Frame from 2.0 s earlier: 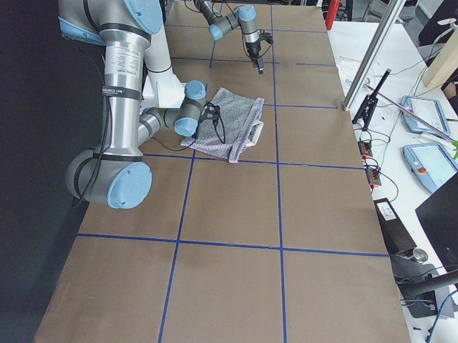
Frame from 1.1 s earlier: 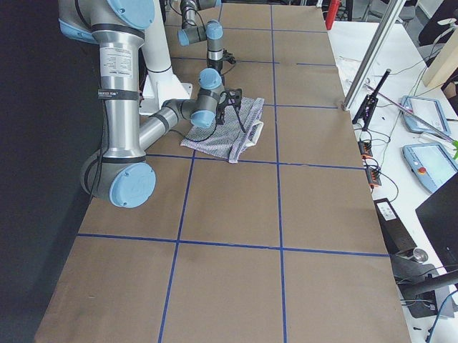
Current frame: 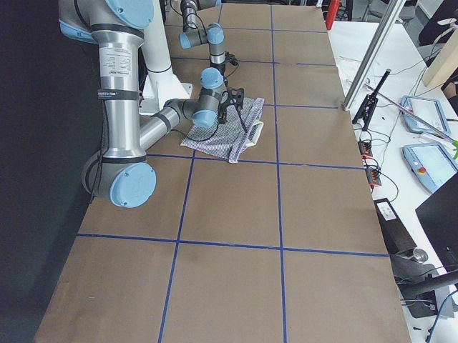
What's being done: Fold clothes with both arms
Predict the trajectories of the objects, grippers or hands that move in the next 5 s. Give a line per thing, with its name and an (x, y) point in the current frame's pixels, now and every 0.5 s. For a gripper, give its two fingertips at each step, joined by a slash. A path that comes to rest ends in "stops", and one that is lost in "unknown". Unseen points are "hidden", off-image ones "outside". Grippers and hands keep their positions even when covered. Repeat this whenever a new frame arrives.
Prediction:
striped shirt: (227, 125) (229, 123) (231, 121) (252, 105) (257, 103) stops
robot's left gripper: (220, 88)/(225, 92) (223, 90)/(223, 90) (239, 83)/(239, 83) (279, 78)/(279, 78) (297, 82)/(298, 82) (293, 75)/(298, 81) (279, 62)/(283, 69) (272, 52)/(274, 58) (269, 49)/(272, 55) stops
robot's right gripper: (228, 104)/(226, 121) (228, 104)/(226, 121) (228, 103)/(226, 121) (228, 104)/(226, 121) (229, 106)/(227, 123) (235, 110)/(233, 126) (243, 101)/(243, 114) (245, 99)/(245, 109) (241, 107)/(241, 115) (238, 110)/(239, 117) (238, 111)/(239, 118)

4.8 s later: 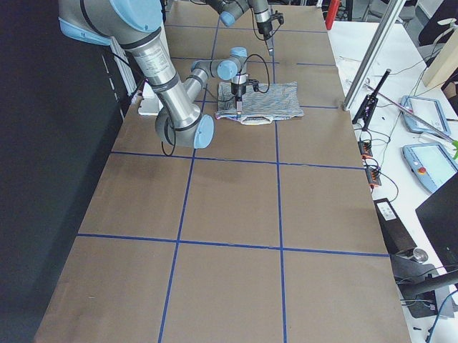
robot's right gripper: (237, 110)/(239, 118) (238, 113)/(239, 120) (239, 115)/(241, 122) (240, 122)/(242, 129) (241, 132)/(244, 139) (252, 124)/(257, 131) (266, 111)/(271, 118) (267, 113)/(272, 121) (266, 117)/(271, 125) (270, 120)/(276, 128) (284, 134)/(293, 141)

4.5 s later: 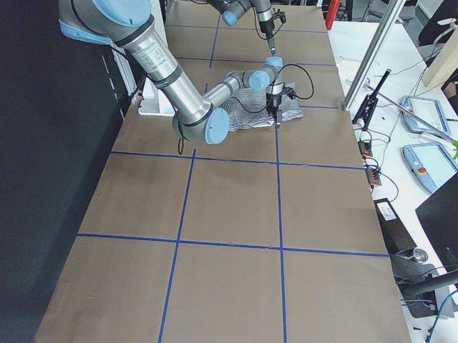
robot's left gripper: (271, 48)/(273, 54) (271, 48)/(273, 54) (270, 48)/(272, 54) (250, 60)/(256, 64) (226, 76)/(233, 81) (219, 81)/(226, 87) (219, 83)/(226, 89) (219, 84)/(225, 90) (222, 87)/(222, 88) stops
robot's right gripper: (270, 121)/(277, 129) (286, 134)/(294, 142) (289, 122)/(298, 131) (274, 109)/(280, 120) (263, 103)/(266, 116) (262, 102)/(265, 115) (262, 102)/(265, 115) (262, 102)/(265, 115) (262, 102)/(265, 115) (260, 101)/(261, 114) (245, 96)/(240, 108)

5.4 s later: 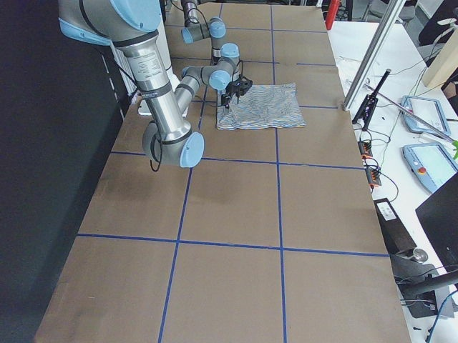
striped shirt: (260, 107) (260, 107) (260, 107) (259, 107) (259, 107) (259, 107) (258, 107) (256, 106) (253, 105) stops
robot's left gripper: (222, 85)/(223, 85) (222, 83)/(222, 83) (222, 83)/(222, 83) (222, 82)/(222, 82) (222, 82)/(222, 82) (223, 82)/(223, 82) (223, 82)/(223, 82) (218, 78)/(218, 78) (205, 72)/(205, 72) (210, 68)/(210, 68) (229, 66)/(229, 66)
robot's right gripper: (237, 98)/(227, 108) (234, 106)/(224, 115) (233, 109)/(223, 118) (233, 111)/(223, 120) (233, 113)/(224, 121) (230, 116)/(227, 119) (230, 115)/(229, 115) (224, 110)/(223, 110) (209, 102)/(208, 103) (220, 101)/(220, 102) (242, 99)/(242, 99)

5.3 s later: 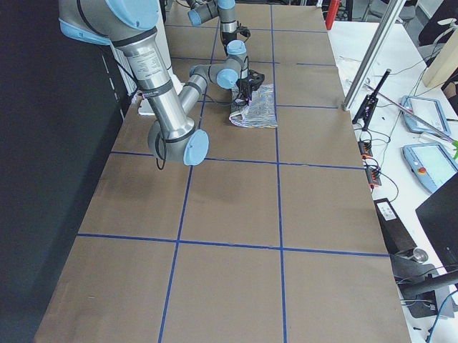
robot's left gripper: (232, 67)/(232, 67) (252, 70)/(252, 70) (285, 57)/(289, 60) (282, 48)/(289, 54) (279, 41)/(284, 47) (279, 41)/(284, 46) (278, 41)/(283, 46) (278, 41)/(283, 46) (279, 40)/(284, 45) (283, 23)/(285, 29) outside/(279, 2)
robot's right gripper: (248, 101)/(247, 102) (261, 104)/(260, 105) (290, 105)/(285, 113) (287, 94)/(281, 106) (262, 93)/(258, 103) (255, 98)/(253, 106) (265, 105)/(266, 113) (291, 119)/(295, 125) (303, 123)/(309, 130) (307, 142)/(314, 155) (284, 198)/(293, 220)

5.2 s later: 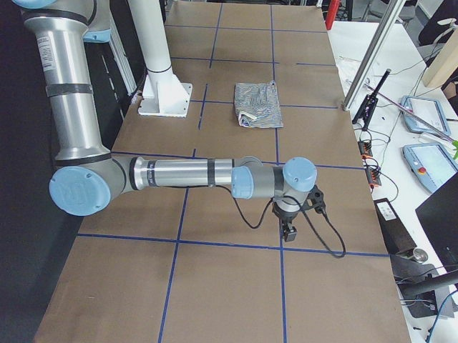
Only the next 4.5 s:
robot's left gripper: outside outside outside outside outside stops
robot's right gripper: (269, 220)/(276, 245) (254, 231)/(259, 258) (252, 231)/(256, 258) (253, 227)/(257, 253) (255, 225)/(258, 251) (258, 222)/(260, 249) stops

